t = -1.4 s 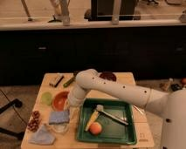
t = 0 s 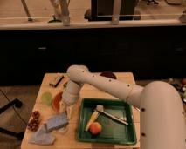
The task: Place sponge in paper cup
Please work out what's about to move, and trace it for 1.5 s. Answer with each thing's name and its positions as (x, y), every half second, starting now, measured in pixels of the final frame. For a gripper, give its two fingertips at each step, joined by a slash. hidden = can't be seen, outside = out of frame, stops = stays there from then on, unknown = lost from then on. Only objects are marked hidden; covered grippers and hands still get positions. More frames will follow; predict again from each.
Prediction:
robot's right gripper: (64, 116)/(62, 115) (63, 117)/(62, 116) (67, 120)/(57, 113) (71, 122)/(55, 110)

